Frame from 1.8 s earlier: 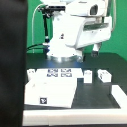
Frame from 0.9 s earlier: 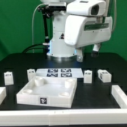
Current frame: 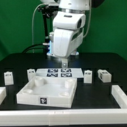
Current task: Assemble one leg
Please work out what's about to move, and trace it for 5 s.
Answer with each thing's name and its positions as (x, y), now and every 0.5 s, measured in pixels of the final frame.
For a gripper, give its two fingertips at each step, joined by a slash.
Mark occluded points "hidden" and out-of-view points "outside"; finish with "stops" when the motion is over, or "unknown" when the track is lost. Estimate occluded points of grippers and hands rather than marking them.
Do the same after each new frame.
white square tabletop: (49, 91) (49, 91) (49, 91) (49, 91) (49, 91) (49, 92) (49, 93) (56, 94) (74, 96) (81, 98) (86, 99)
gripper: (66, 66)/(71, 59) (60, 70)/(64, 63) (54, 78)/(57, 69) (56, 84)/(59, 74) (57, 82)/(59, 74) (58, 78)/(58, 77) (58, 78)/(58, 77) (59, 79)/(60, 78) (77, 81)/(77, 80) (87, 84)/(87, 83) (90, 85)/(90, 84)

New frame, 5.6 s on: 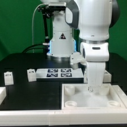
gripper: (91, 89)/(89, 80) (91, 90)/(89, 79) (90, 84)/(89, 75) (94, 75)/(99, 68) (95, 75)/(102, 68) (92, 72)/(108, 69) (98, 69)/(115, 68) (102, 69)/(117, 67) (100, 72)/(115, 70) (98, 71)/(113, 69) (100, 74)/(112, 72)

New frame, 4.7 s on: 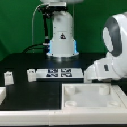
white table leg with tags: (105, 76) (105, 76) (105, 75) (106, 71) (107, 66) (107, 62) (106, 63) (106, 66) (108, 70) (116, 71) (117, 73)
gripper: (99, 75)/(115, 72) (102, 74)/(110, 72) (102, 74)/(109, 73) (102, 62)/(110, 61) (103, 56)/(110, 55) (105, 59)/(112, 58) (101, 58)/(109, 57) (101, 60)/(109, 59) (101, 65)/(110, 64) (111, 65)/(120, 64) (112, 67)/(121, 65)

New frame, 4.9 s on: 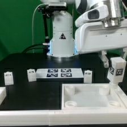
white table leg with tags: (116, 72) (121, 78) (118, 85) (117, 87) (116, 91) (115, 92) stops
gripper: (110, 66)/(120, 65) (116, 71)/(126, 69) (111, 79)/(121, 77) (111, 81)/(120, 79) (110, 84)/(119, 82) (108, 85)/(118, 84) (109, 85)/(118, 83) (103, 86)/(124, 82) (103, 86)/(124, 82) (103, 85)/(125, 80) (104, 85)/(126, 79)

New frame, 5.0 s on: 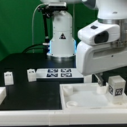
gripper: (104, 85)/(126, 79) (106, 85)/outside (110, 85)/(124, 82) (111, 85)/(121, 82) (110, 84)/(122, 84) (114, 83)/(124, 86) (118, 82)/(125, 87) (110, 82)/outside (107, 86)/outside (108, 89)/outside (111, 88)/(124, 85)

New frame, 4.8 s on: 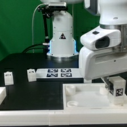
gripper: (110, 89)/outside (112, 88)/(122, 86) (110, 88)/(122, 87) (113, 86)/(123, 89) (116, 85)/(124, 90) (107, 86)/outside (106, 89)/outside (107, 91)/outside (112, 90)/(122, 87) (111, 89)/(123, 89) (112, 88)/(122, 92)

